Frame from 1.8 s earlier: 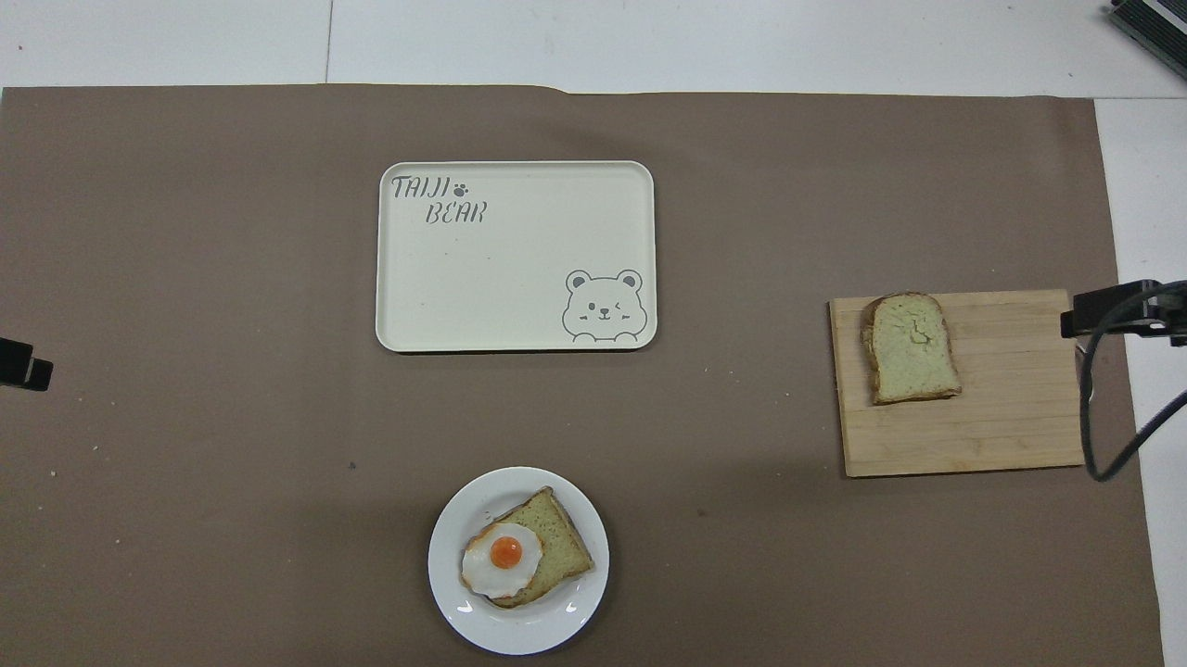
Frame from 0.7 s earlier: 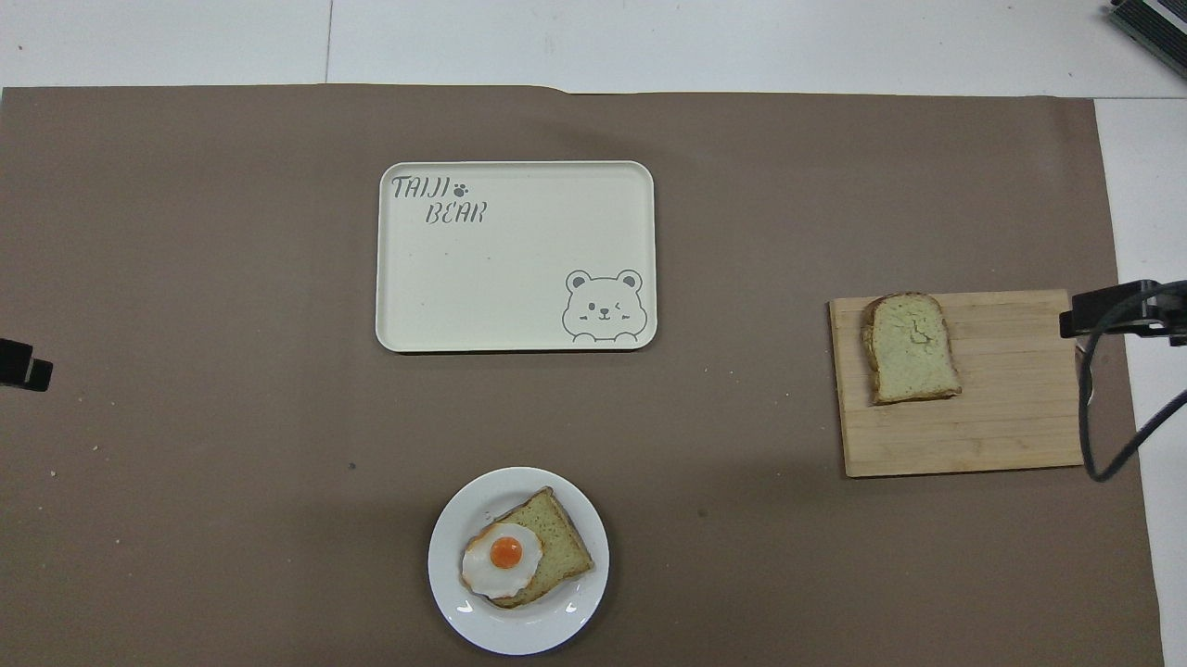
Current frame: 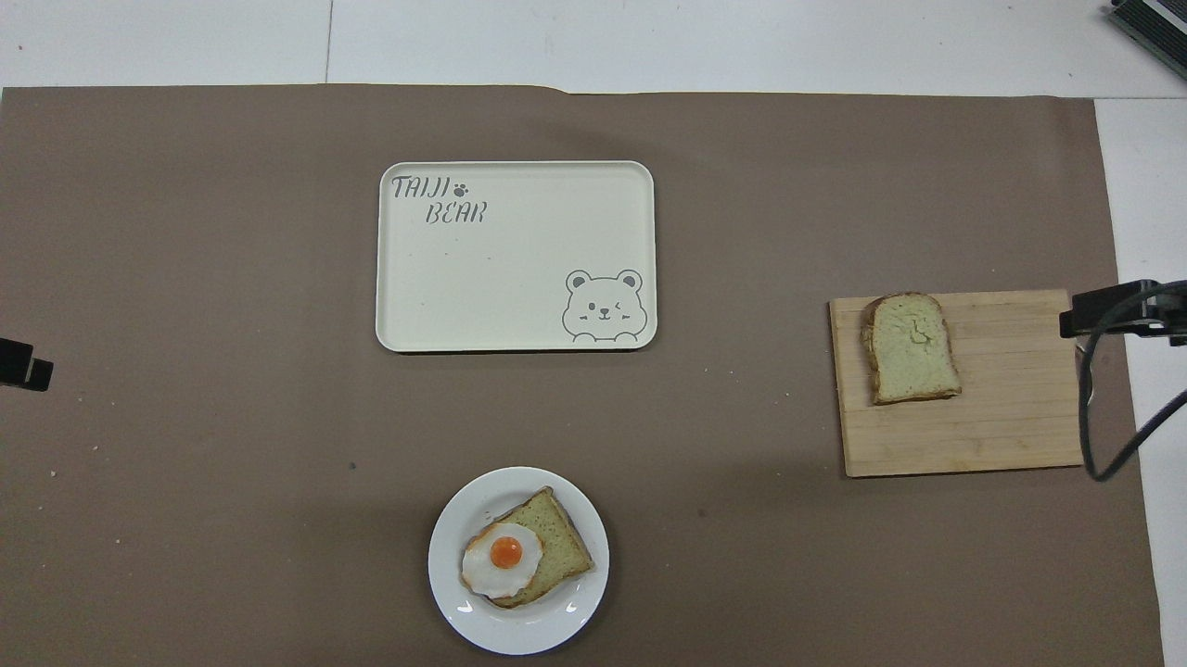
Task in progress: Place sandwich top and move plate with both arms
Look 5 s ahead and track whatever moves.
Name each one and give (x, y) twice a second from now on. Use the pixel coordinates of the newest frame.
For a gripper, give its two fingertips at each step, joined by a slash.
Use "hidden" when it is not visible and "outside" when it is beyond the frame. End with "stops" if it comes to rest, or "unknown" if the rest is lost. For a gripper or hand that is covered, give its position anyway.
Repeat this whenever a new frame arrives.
right gripper: (1061, 322)/(1072, 326) (1063, 308)/(1075, 308) (1048, 289)/(1059, 284) (987, 266)/(993, 257) (950, 263)/(953, 255) (926, 291)/(932, 292) (914, 316)/(925, 324) (910, 321)/(919, 327) (916, 321)/(922, 324) stops

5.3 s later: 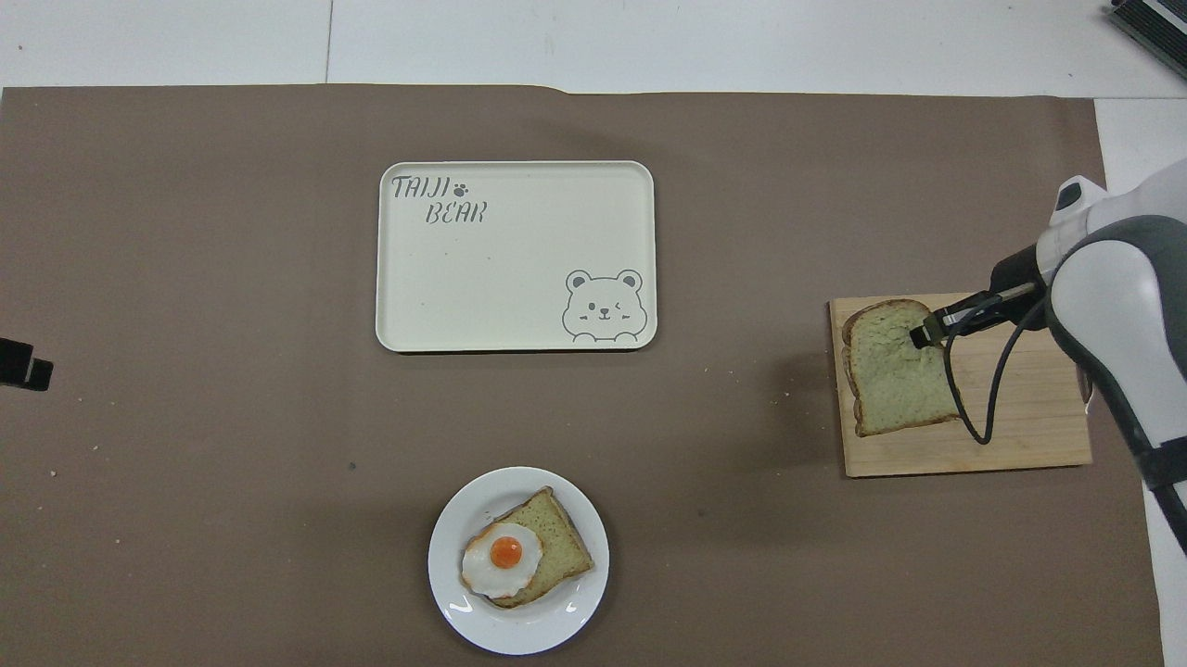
plain bread slice: (900, 369) (870, 379) (641, 450) (529, 508) (517, 530) stops
left gripper: (50, 374)/(43, 378) (50, 374)/(43, 378) (50, 374)/(43, 378) (50, 374)/(43, 378) (50, 374)/(43, 378) (50, 374)/(43, 378) (50, 375)/(43, 379) (54, 380)/(48, 383) (98, 408)/(101, 411) (236, 456)/(250, 458) (356, 502)/(369, 501)
right gripper: (913, 337)/(918, 341) (880, 347)/(886, 350) (631, 409)/(636, 414) (509, 479)/(514, 483) (493, 503)/(499, 506) (495, 511)/(501, 515) (490, 507)/(498, 511) (484, 495)/(496, 499) (511, 471)/(523, 475) (614, 419)/(630, 420) (730, 365)/(750, 361)

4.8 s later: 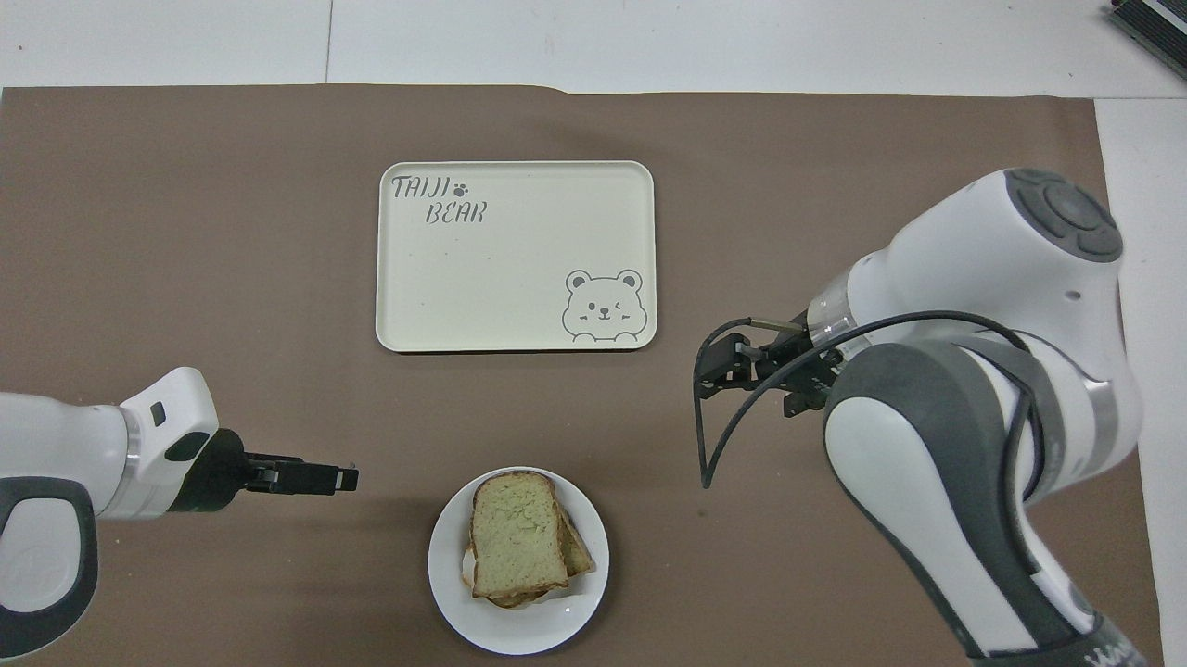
plain bread slice: (517, 535) (517, 535) (517, 535) (517, 535) (517, 535) (517, 535) (513, 499) (509, 475) (493, 290) (495, 233) (496, 222)
round white plate: (517, 560) (517, 560) (517, 560) (517, 560) (517, 560) (519, 560) (512, 524) (507, 500) (492, 320) (496, 263) (498, 252)
toasted sandwich base slice: (530, 548) (530, 548) (530, 548) (530, 548) (530, 548) (532, 548) (525, 512) (520, 487) (505, 307) (508, 253) (509, 243)
fried egg: (501, 558) (501, 558) (501, 558) (501, 558) (501, 558) (502, 558) (494, 523) (488, 499) (475, 320) (481, 266) (483, 256)
left gripper: (343, 480)/(356, 480) (370, 527)/(384, 526) (381, 545)/(396, 543) (396, 555)/(408, 553) (430, 563)/(433, 560) (457, 568)/(453, 566) (454, 536)/(450, 536) (449, 511)/(445, 513) (436, 336)/(433, 338) (444, 276)/(439, 279) (434, 253)/(427, 258)
right gripper: (697, 380)/(716, 376) (767, 349)/(788, 344) (795, 337)/(817, 332) (848, 321)/(860, 325) (939, 297)/(942, 307) (998, 293)/(1001, 295) (1038, 294)/(1046, 290) (1056, 293)/(1067, 289) (1073, 333)/(1084, 330) (1086, 341)/(1098, 336) (1087, 336)/(1100, 330)

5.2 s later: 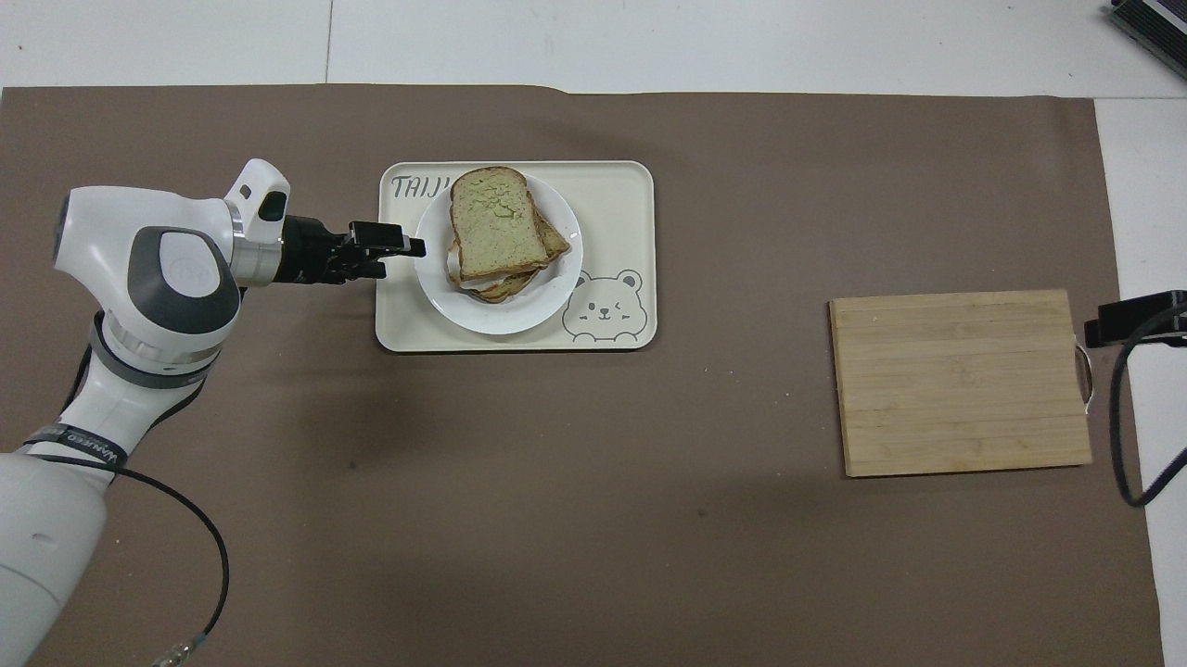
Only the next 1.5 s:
left gripper: (425, 246)/(417, 252) (284, 243)/(295, 248) (224, 245)/(236, 250) outside

